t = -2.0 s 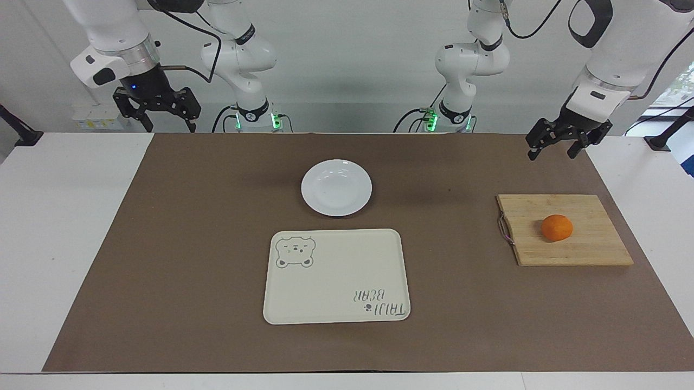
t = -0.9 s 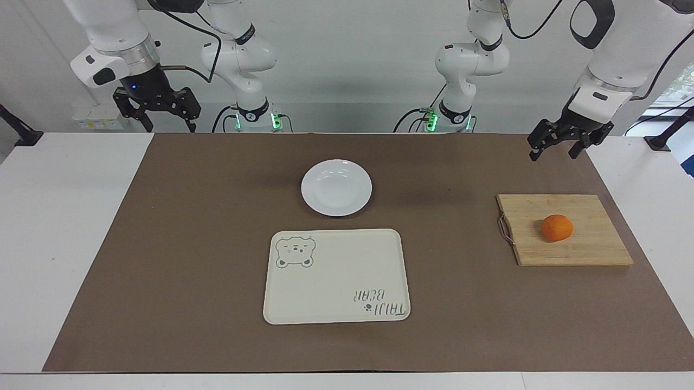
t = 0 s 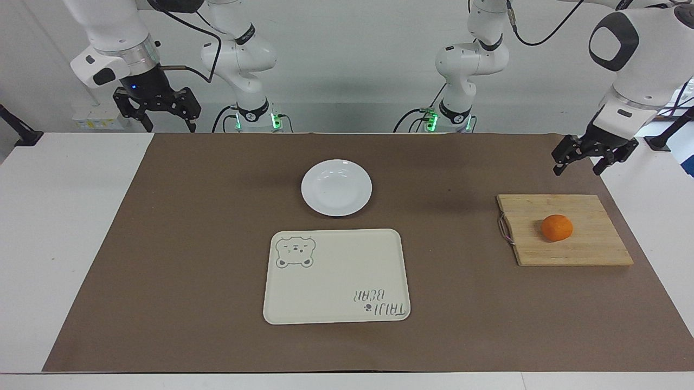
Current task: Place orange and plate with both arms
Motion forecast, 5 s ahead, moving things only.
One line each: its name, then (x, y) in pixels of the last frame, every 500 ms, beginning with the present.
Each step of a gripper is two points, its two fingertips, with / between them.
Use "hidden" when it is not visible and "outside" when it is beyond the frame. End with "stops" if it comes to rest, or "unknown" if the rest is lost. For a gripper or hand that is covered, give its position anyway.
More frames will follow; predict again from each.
orange: (556, 227) (556, 227) (556, 227) (556, 227) (560, 227) (566, 224) (568, 209) (555, 200) (489, 186) (420, 177) (383, 179)
robot's left gripper: (559, 172)/(596, 171) (575, 194)/(610, 194) (565, 220)/(596, 219) (551, 226)/(581, 225) (545, 234)/(567, 233) (551, 231)/(574, 231) (549, 212)/(574, 213) (505, 197)/(530, 196) (444, 185)/(470, 185) (397, 184)/(421, 185) (353, 183)/(375, 183)

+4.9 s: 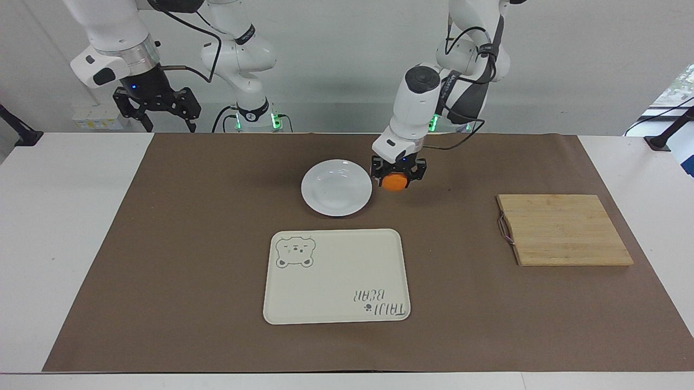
orange: (394, 180) (353, 177) (336, 185) stops
robot's left gripper: (364, 184)/(387, 184) (330, 185)/(351, 185) (321, 188)/(348, 187) (344, 181)/(373, 179) (394, 187)/(426, 186) (444, 189)/(478, 189) (497, 193)/(533, 194) (542, 183)/(579, 184) (519, 159)/(556, 158) (523, 156)/(561, 157) (522, 153)/(559, 153)
robot's right gripper: (152, 128)/(192, 129) (152, 128)/(192, 129) (152, 128)/(192, 129) (152, 128)/(192, 129) (152, 128)/(192, 129) (152, 128)/(192, 129) (151, 128)/(191, 129) (209, 140)/(243, 131) (261, 170)/(286, 158) (278, 190)/(296, 175) (293, 197)/(306, 182)

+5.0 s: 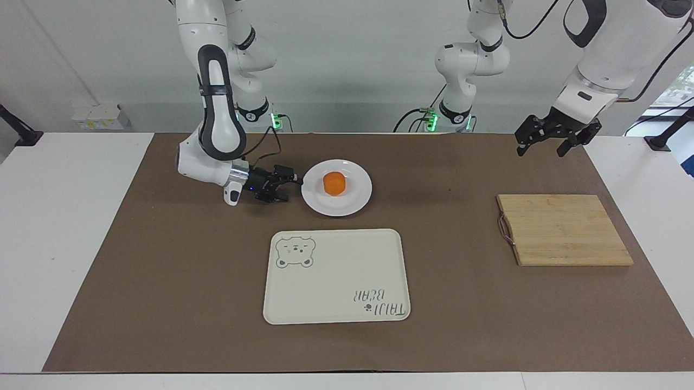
orange: (334, 183) (334, 183) (334, 184) (332, 187) (331, 214) (330, 249) (334, 255) (338, 264) (350, 270) stops
white plate: (336, 187) (336, 187) (336, 188) (334, 192) (332, 219) (332, 256) (335, 263) (336, 269) stops
robot's right gripper: (293, 196)/(306, 182) (303, 192)/(315, 179) (310, 188)/(313, 185) (307, 191)/(307, 190) (303, 214)/(304, 214) (302, 244)/(303, 244) (307, 251)/(307, 251) (308, 254)/(312, 253) (299, 253)/(310, 248) (270, 240)/(291, 232) (223, 197)/(255, 189)

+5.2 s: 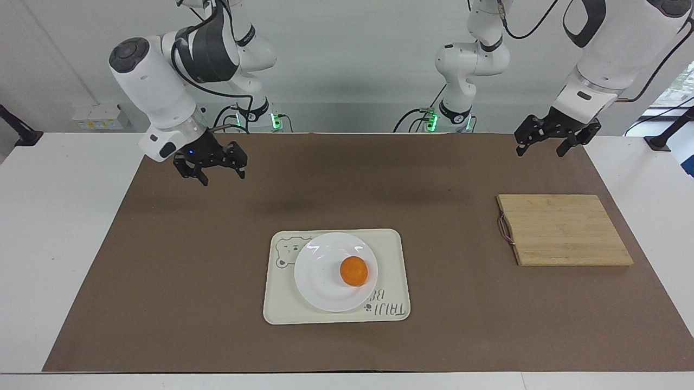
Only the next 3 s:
robot's right gripper: (208, 183)/(242, 176) (174, 155)/(210, 153) (145, 131)/(184, 132) (138, 121)/(179, 121) (151, 123)/(191, 123) stops

